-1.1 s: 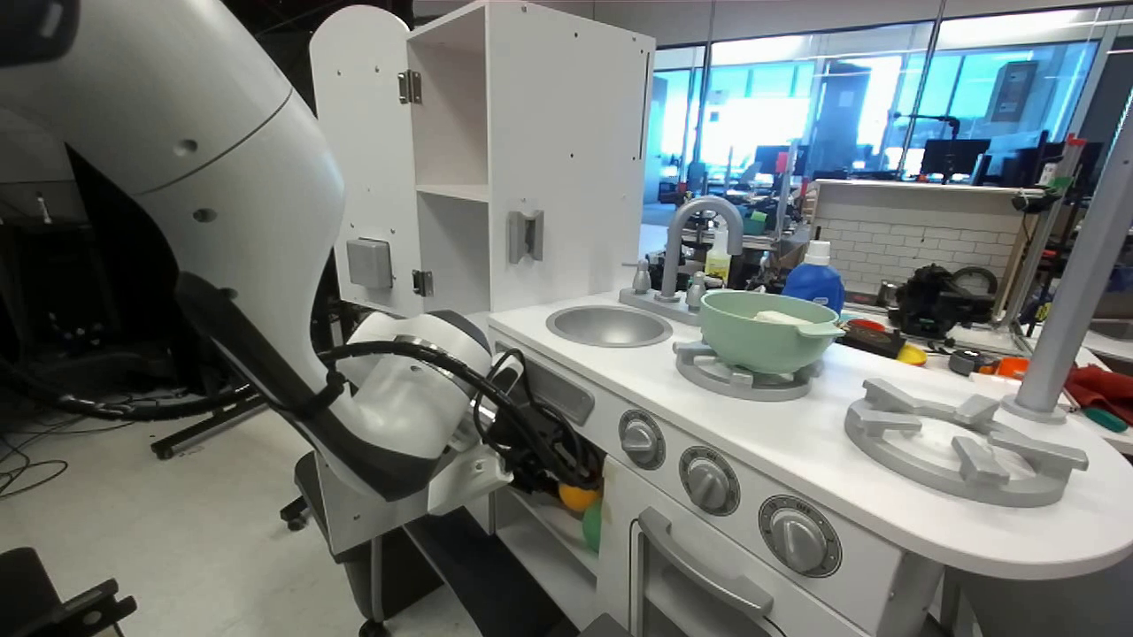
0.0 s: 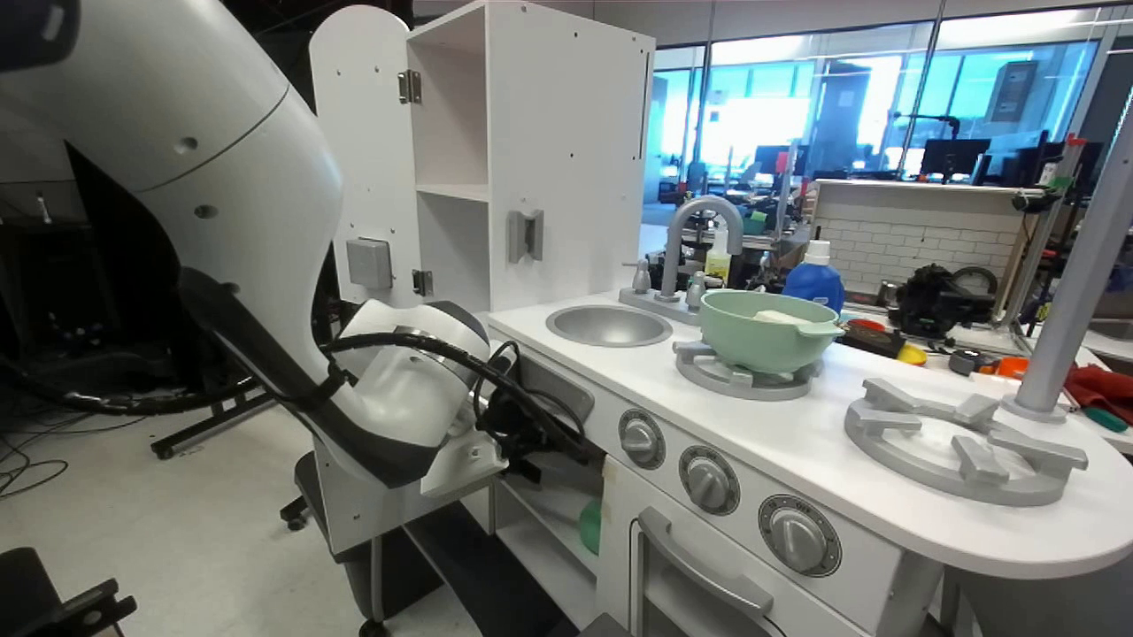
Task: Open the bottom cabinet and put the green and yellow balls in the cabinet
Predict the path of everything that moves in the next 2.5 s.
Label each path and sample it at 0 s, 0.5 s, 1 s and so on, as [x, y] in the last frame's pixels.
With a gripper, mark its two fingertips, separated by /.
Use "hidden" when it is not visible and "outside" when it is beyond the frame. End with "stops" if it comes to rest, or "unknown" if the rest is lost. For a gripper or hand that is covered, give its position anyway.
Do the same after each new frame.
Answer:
gripper: [583, 458]/[539, 476] [542, 455]/[489, 477] [499, 410]/[425, 439] [316, 385]/[203, 392] [52, 356]/outside outside

